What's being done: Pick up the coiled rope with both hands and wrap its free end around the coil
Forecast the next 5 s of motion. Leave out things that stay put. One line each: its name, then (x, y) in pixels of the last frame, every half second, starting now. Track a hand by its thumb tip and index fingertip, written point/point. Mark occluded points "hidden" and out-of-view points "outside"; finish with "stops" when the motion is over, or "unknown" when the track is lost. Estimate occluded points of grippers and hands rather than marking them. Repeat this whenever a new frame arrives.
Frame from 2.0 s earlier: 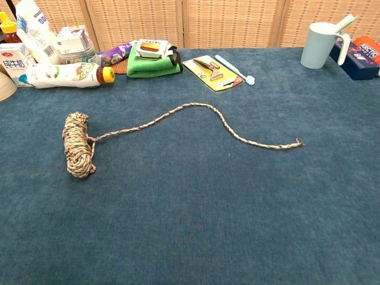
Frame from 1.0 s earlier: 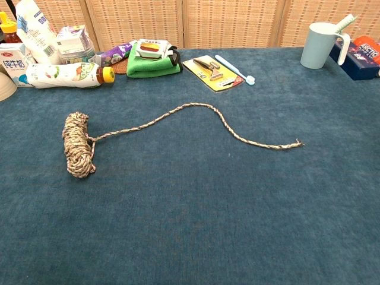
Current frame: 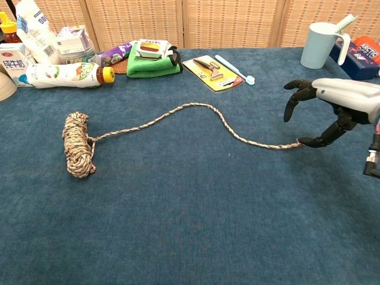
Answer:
right robot hand: (298, 140)/(286, 121) (272, 147)/(262, 130) (263, 149)/(256, 135) (261, 150)/(257, 139) (263, 149)/(261, 142) (264, 149)/(264, 143) (265, 149)/(267, 144) (268, 145)/(271, 142) (273, 128)/(274, 125) (286, 117)/(288, 113) (296, 111)/(299, 107)

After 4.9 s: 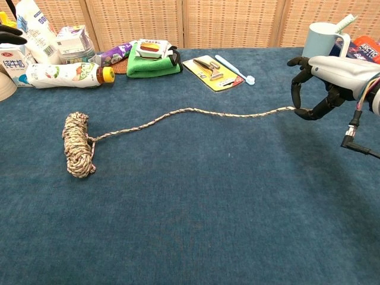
coiled beige rope: (119, 134) (119, 134) (120, 135) (118, 133) (107, 127) (108, 130) (109, 129) (106, 125) (105, 125) (106, 128) (107, 128)
left robot hand: (0, 116)/(27, 42) (48, 136)/(74, 61) (82, 146)/(107, 77) (85, 152)/(109, 89) (45, 142)/(66, 85) (46, 134)/(62, 73) (72, 154)/(87, 91) (52, 143)/(63, 83) (41, 140)/(51, 84) (45, 148)/(54, 94) (51, 146)/(55, 97)
right robot hand: (295, 111)/(297, 107) (302, 110)/(304, 107) (306, 109)/(309, 106) (309, 108)/(312, 105) (306, 109)/(309, 105) (305, 109)/(308, 105) (309, 107)/(312, 104) (301, 111)/(304, 108) (294, 114)/(296, 111) (291, 114)/(293, 110) (295, 111)/(298, 107)

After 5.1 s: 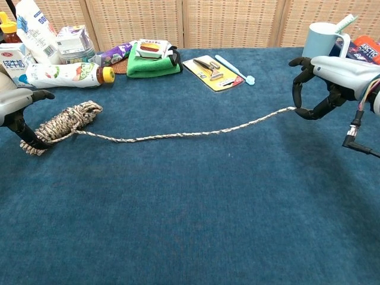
coiled beige rope: (107, 128) (105, 122) (107, 117) (112, 107) (116, 100) (127, 97) (134, 98) (148, 107) (161, 99) (175, 37) (177, 26)
left robot hand: (52, 145)/(55, 97) (46, 140)/(53, 115) (45, 123)/(55, 108) (52, 102)/(66, 90) (65, 93)/(81, 83) (81, 98)/(99, 91) (94, 101)/(112, 96) (113, 109)/(134, 104) (123, 102)/(145, 88) (129, 37)/(149, 15) (128, 2)/(146, 1)
right robot hand: (296, 110)/(298, 107) (297, 111)/(299, 107) (297, 112)/(300, 108) (292, 103)/(294, 99) (273, 66)/(276, 63) (242, 4)/(245, 4) (231, 0)/(234, 0) (236, 0)/(239, 0) (263, 0)/(266, 0) (280, 21)/(284, 17) (276, 56)/(279, 52)

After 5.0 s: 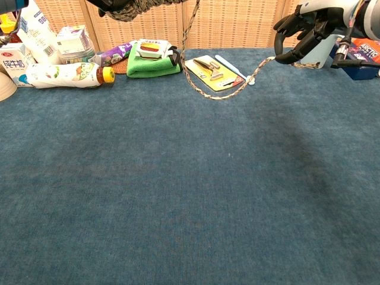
coiled beige rope: (177, 25) (191, 27) (205, 40) (208, 54) (204, 63) (208, 80) (216, 97) (213, 85) (216, 73) (226, 44) (225, 36)
left robot hand: (128, 0)/(145, 0) (148, 1)/(167, 0) (166, 28)/(178, 14) (175, 59)/(189, 48) (180, 73)/(192, 62) (187, 86)/(200, 76) (195, 99)/(210, 92) (188, 87)/(206, 77) (185, 75)/(205, 60) (189, 48)/(206, 30) (189, 35)/(203, 19)
right robot hand: (275, 58)/(278, 55) (271, 70)/(274, 66) (254, 43)/(257, 39) (229, 5)/(232, 0) (202, 1)/(206, 0) (201, 0)/(205, 0) (213, 0)/(216, 0) (242, 0)/(245, 0) (261, 7)/(263, 4) (280, 45)/(283, 42) (290, 81)/(293, 77)

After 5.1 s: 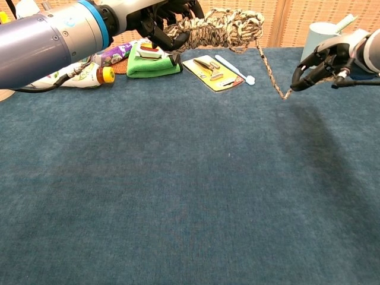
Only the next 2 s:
coiled beige rope: (224, 36) (226, 36) (227, 35) (224, 35) (214, 36)
left robot hand: (188, 34)/(202, 18) (187, 30)/(199, 15) (186, 25)/(197, 10) (182, 24)/(194, 9) (172, 23)/(186, 7)
right robot hand: (292, 87)/(295, 84) (299, 117)/(302, 113) (305, 133)/(308, 129) (306, 134)/(304, 115) (308, 137)/(292, 82)

